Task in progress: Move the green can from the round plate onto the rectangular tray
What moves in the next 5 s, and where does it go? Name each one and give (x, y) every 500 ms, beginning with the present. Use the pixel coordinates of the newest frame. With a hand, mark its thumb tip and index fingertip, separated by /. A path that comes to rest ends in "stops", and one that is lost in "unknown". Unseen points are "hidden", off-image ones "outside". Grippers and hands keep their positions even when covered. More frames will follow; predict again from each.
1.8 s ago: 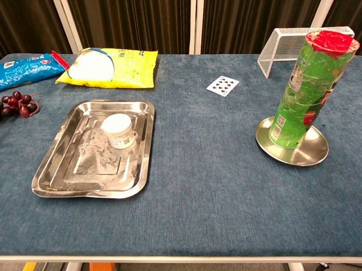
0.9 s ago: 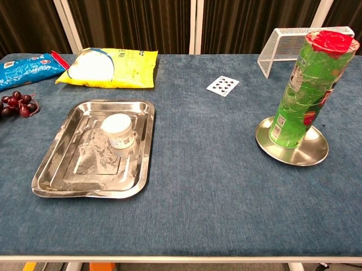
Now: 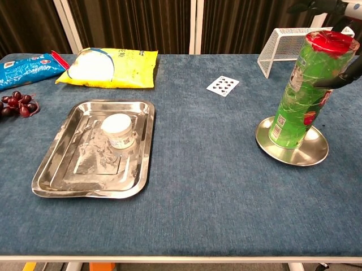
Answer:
green chips can with red lid: (309, 89) (309, 89) (309, 70) (255, 44) (195, 54) (190, 67) (186, 67) stops
left robot hand: outside outside outside outside outside outside outside (23, 135)/(44, 58) (60, 141)/(86, 74) (95, 145)/(123, 97) (111, 146)/(134, 114)
right robot hand: (315, 85)/(287, 11) (306, 83)/(284, 37) (303, 61)/(289, 30) (250, 27)/(235, 5) (183, 42)/(170, 20) (180, 59)/(161, 29) (189, 47)/(172, 8) (270, 18)/(254, 0) outside outside outside

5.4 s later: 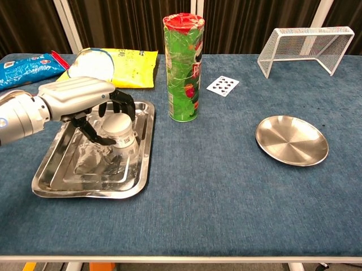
green chips can with red lid: (184, 67) (184, 67) (184, 67) (184, 67) (184, 67) (184, 67) (184, 67) (184, 67) (184, 66) (184, 66) (146, 51)
small white jar: (119, 130) (148, 132) (202, 146) (217, 154) (219, 158) stops
left robot hand: (115, 142)/(133, 119) (145, 147)/(164, 120) (196, 162)/(219, 135) (208, 167)/(234, 142) (174, 142)/(201, 113) (103, 85)/(121, 50) (100, 49)/(120, 1) (161, 49)/(180, 0) (176, 52)/(198, 10) (175, 56)/(201, 23) (134, 39)/(162, 8)

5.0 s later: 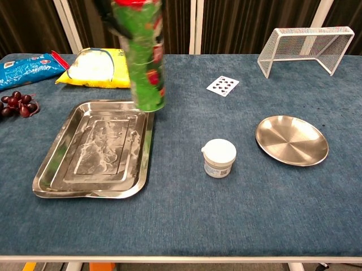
green chips can with red lid: (143, 50) (110, 70) (108, 76) stops
small white jar: (219, 158) (219, 158) (219, 158) (219, 158) (219, 158) (219, 158) (220, 158) (224, 156) (252, 125) (293, 126) (293, 132)
left robot hand: (131, 38)/(159, 7) (96, 61)/(126, 30) (80, 63)/(119, 24) (66, 55)/(110, 10) outside outside outside outside outside outside outside
right robot hand: outside outside outside outside outside (272, 153)/(229, 92) (230, 175)/(193, 129) (226, 171)/(206, 149) (254, 140)/(236, 117) (297, 136)/(278, 111) (332, 131)/(309, 78)

